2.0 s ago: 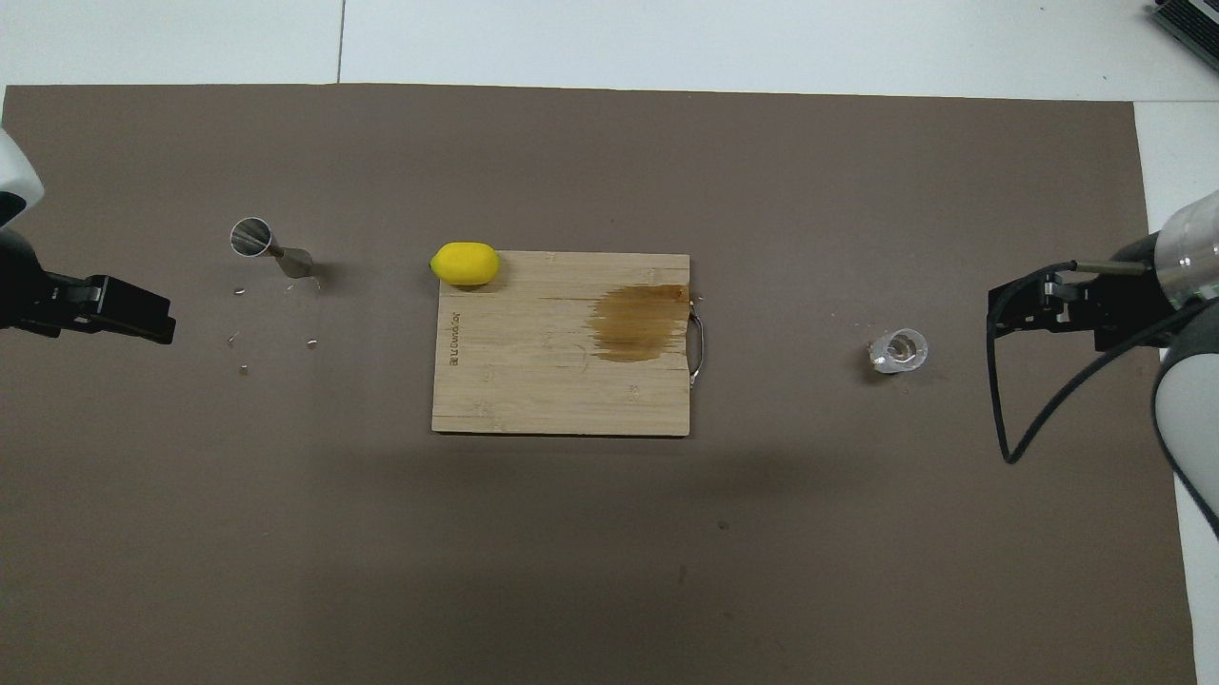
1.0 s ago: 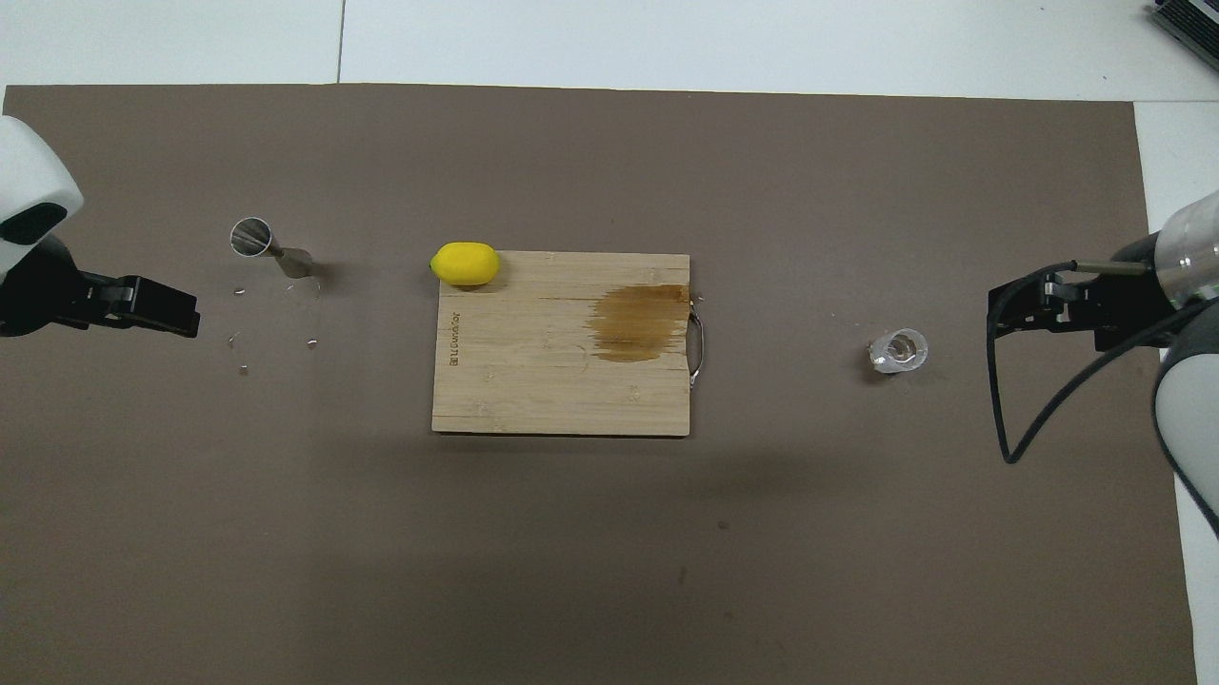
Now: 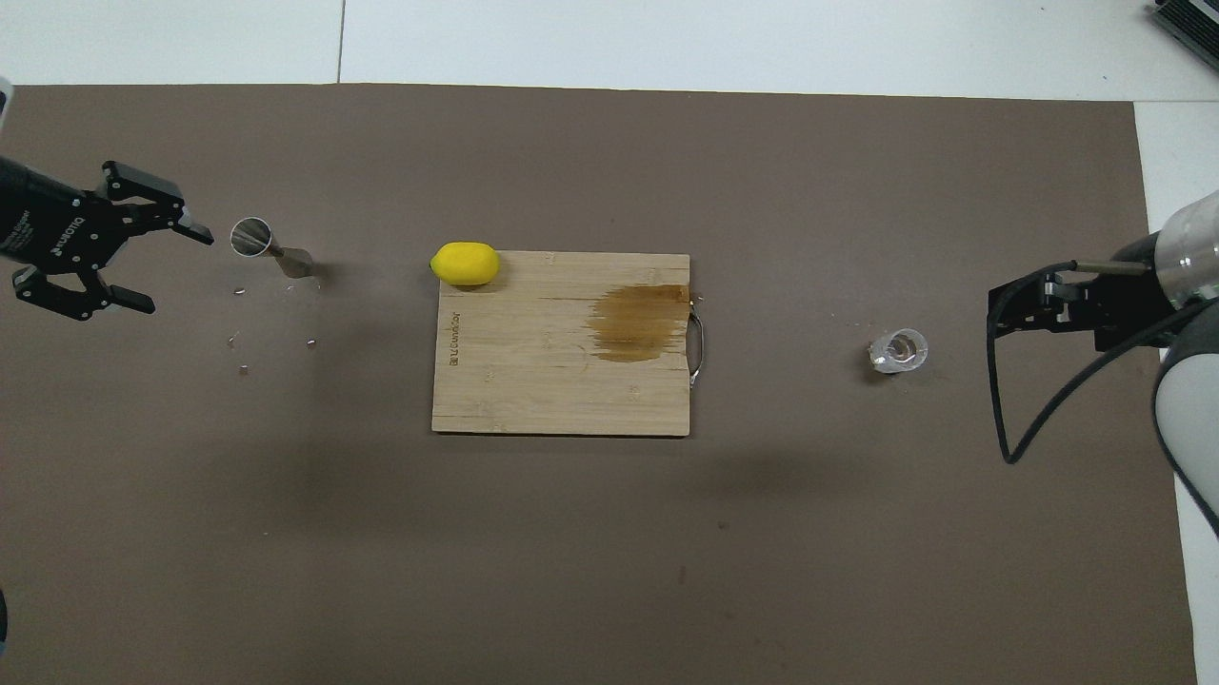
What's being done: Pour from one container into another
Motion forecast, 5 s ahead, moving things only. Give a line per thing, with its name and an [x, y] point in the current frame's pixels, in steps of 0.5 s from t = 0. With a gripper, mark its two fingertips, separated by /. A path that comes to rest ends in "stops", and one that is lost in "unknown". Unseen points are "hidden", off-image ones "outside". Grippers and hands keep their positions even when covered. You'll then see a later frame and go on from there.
metal jigger: [270, 247] [270, 247] [270, 247] [270, 247] [270, 247] [270, 247] [272, 247] [283, 242] [334, 232] [486, 257] [604, 289]
robot's left gripper: [202, 238]/[148, 301] [160, 243]/[168, 322] [192, 239]/[219, 305] [220, 230]/[252, 292] [227, 222]/[264, 279] [230, 216]/[269, 272] [238, 218]/[270, 263] [253, 222]/[274, 252] [310, 203]/[326, 239] [481, 229]/[489, 272] [600, 263]/[612, 304]

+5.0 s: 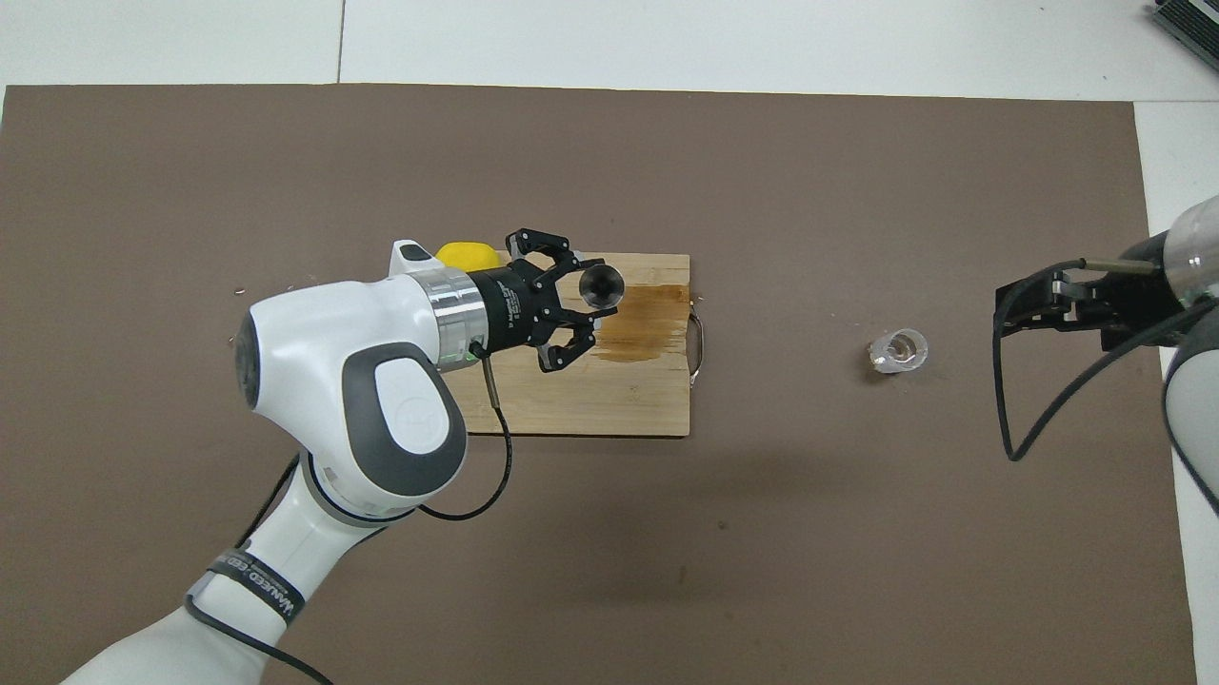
metal jigger: [602, 287] [646, 329] [642, 330] [638, 314] stops
robot's left gripper: [597, 260]/[608, 302] [642, 303]/[655, 341] [635, 304]/[648, 341] [628, 289]/[651, 359] [626, 268]/[649, 346] [561, 267]/[556, 352] [451, 246]/[409, 322] [347, 220]/[273, 267] [224, 245]/[135, 262] [178, 318]/[73, 317] [182, 341]/[77, 336]
robot's right gripper: [1102, 339]/[1000, 326] [1134, 339]/[1034, 308] [1044, 340]/[983, 270] [984, 339]/[961, 264] [957, 361]/[957, 291] [926, 378]/[928, 312] [907, 382]/[908, 319] [896, 385]/[900, 322] [889, 384]/[894, 322] [881, 369]/[884, 335] [874, 353]/[879, 319]

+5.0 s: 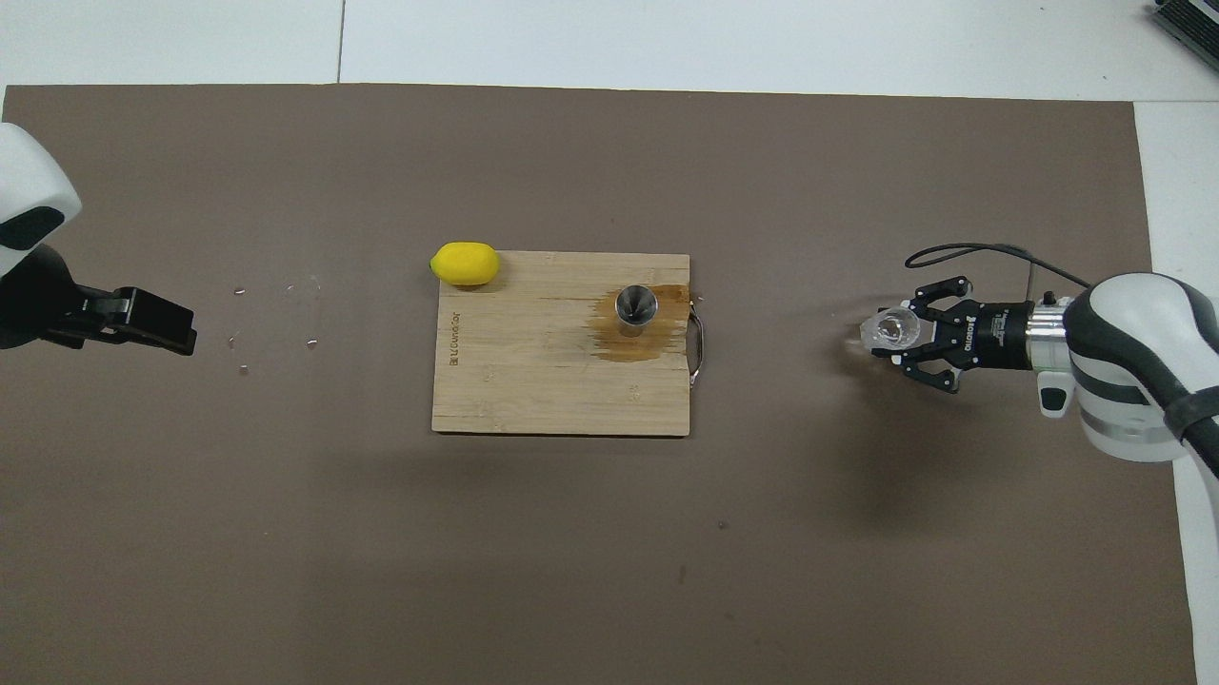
small clear glass: [888, 331] [813, 296] [758, 287] [716, 282] [691, 286] [675, 296] [668, 296] stops
robot's left gripper: [182, 341]/[76, 336] [157, 350]/[46, 344] stops
robot's right gripper: [871, 350]/[876, 315] [797, 320]/[805, 284] [748, 316]/[754, 278] [711, 311]/[716, 272] [690, 312]/[693, 273] [678, 321]/[677, 281] [679, 318]/[674, 279] [685, 305]/[678, 265] stops

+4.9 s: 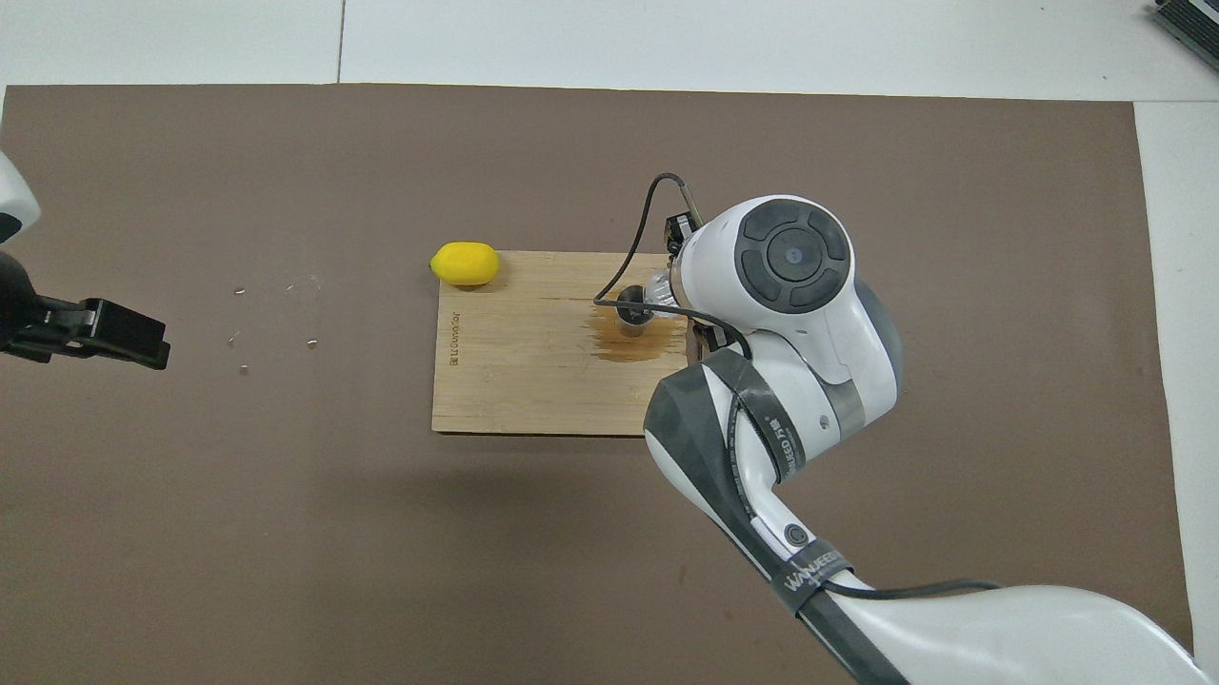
small clear glass: [665, 291] [657, 295] [704, 292] [751, 290] [798, 289] [839, 320] [871, 336] [887, 343] stops
robot's right gripper: [689, 305]/[676, 266] [678, 307]/[667, 267] [683, 301]/[677, 260] [716, 285]/[716, 246] [785, 311]/[784, 275] [832, 344]/[829, 310] [862, 358]/[858, 324] [878, 365]/[876, 329] [931, 386]/[917, 322] [992, 391]/[953, 332] [971, 375]/[903, 346]

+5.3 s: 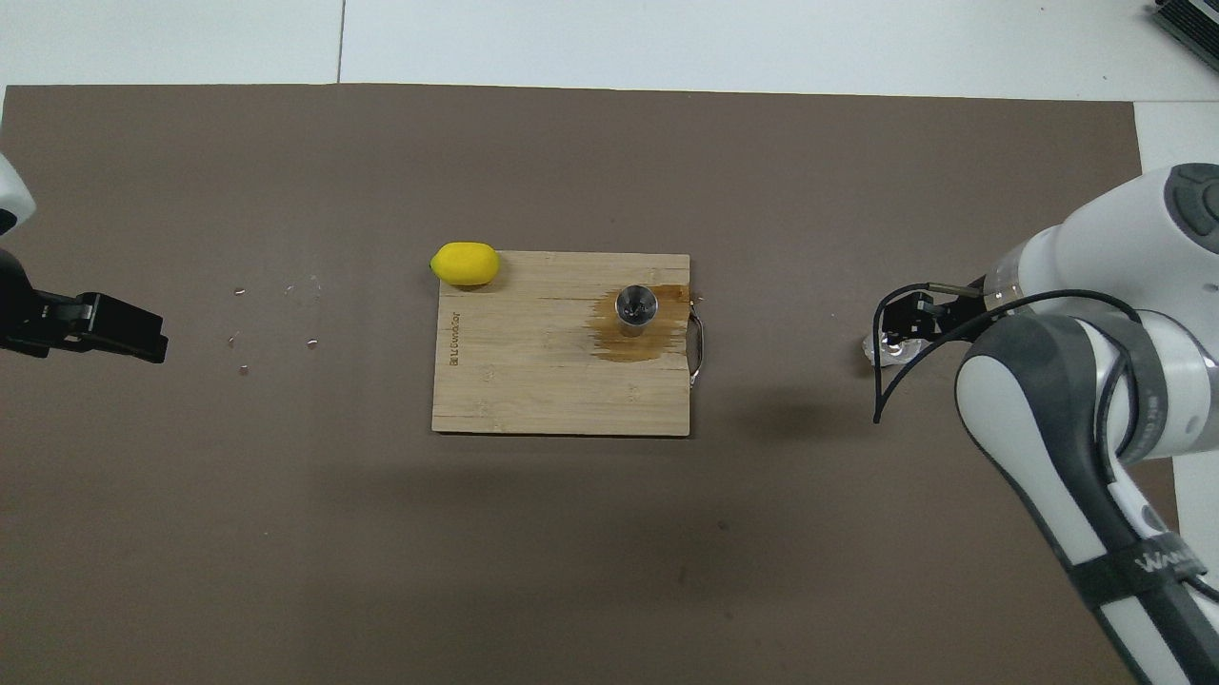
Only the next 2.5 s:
robot's right gripper: [969, 354]/[892, 337] [1041, 305]/[942, 292] [1085, 318]/[979, 302] [1089, 336]/[986, 317] [1081, 343]/[979, 330] [1070, 348]/[969, 337]

